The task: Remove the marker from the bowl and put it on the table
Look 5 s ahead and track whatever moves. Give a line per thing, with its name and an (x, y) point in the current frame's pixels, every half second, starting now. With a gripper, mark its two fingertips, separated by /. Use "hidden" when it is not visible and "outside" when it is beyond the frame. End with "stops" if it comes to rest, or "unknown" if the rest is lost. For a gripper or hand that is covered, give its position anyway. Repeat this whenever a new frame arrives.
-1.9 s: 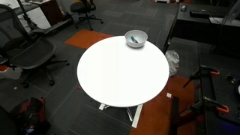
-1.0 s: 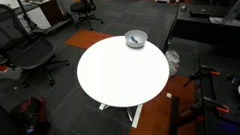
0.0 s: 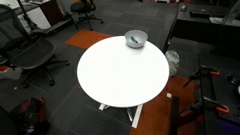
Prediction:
gripper: outside/(140, 1) (148, 9)/(138, 12) (146, 19)/(136, 22) (145, 25)/(135, 28) (142, 27)/(132, 29) (140, 30)/(131, 33) (140, 33)/(130, 36) (140, 36)/(131, 39) (140, 36)/(131, 40) (136, 39)/(132, 41) (135, 40)/(133, 41)

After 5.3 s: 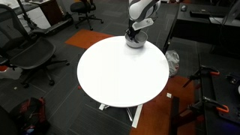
teal marker: (135, 40) (136, 35) (138, 34) (142, 42) (144, 52) (145, 63) (147, 69) (148, 74) (147, 76) (146, 78) (145, 79)
gripper: (134, 39)/(132, 39) (133, 31)/(131, 32) (134, 30)/(132, 31) (138, 38)/(136, 40) (139, 53)/(137, 54) (141, 62)/(139, 64) (142, 66)/(141, 68) (144, 69)/(142, 71) (147, 66)/(141, 74) (146, 61)/(138, 70) (143, 57)/(134, 65)

